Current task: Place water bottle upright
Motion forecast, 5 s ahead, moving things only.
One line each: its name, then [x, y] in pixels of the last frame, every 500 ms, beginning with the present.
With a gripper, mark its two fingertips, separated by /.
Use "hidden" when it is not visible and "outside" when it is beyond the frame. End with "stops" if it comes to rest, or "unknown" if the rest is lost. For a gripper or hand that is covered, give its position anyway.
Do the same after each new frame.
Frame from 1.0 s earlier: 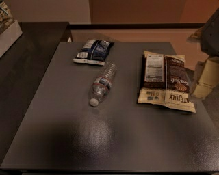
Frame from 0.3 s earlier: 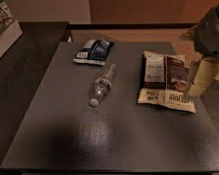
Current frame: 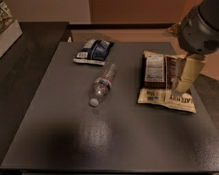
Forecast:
clear plastic water bottle: [103, 83] [103, 83] [103, 83] [103, 83] [103, 83] [103, 83] [103, 83] [103, 83] [103, 83] [104, 80] [106, 75]
robot gripper: [164, 33]/[175, 94] [137, 32]/[158, 89] [111, 36]/[143, 86] [92, 43]/[134, 85] [83, 54]/[131, 86] [80, 65]/[131, 89] [79, 73]/[130, 92] [81, 79]/[125, 94] [90, 87]/[113, 95] [93, 85]/[111, 92] [95, 79]/[111, 87]

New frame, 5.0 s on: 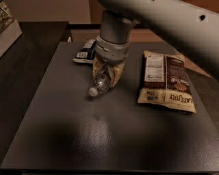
clear plastic water bottle: [106, 75] [104, 68] [99, 63] [94, 59] [88, 56] [89, 57] [89, 59] [90, 62] [92, 66] [91, 69] [91, 72]
robot gripper: [95, 79]/[111, 87] [91, 65]/[106, 79] [85, 55]/[99, 71] [83, 52]/[91, 67] [80, 50]/[83, 63] [82, 50]/[83, 64] [83, 52]/[84, 65] [84, 55]/[84, 67] [86, 58]/[86, 70] [86, 62]/[85, 73] [85, 64]/[85, 76]

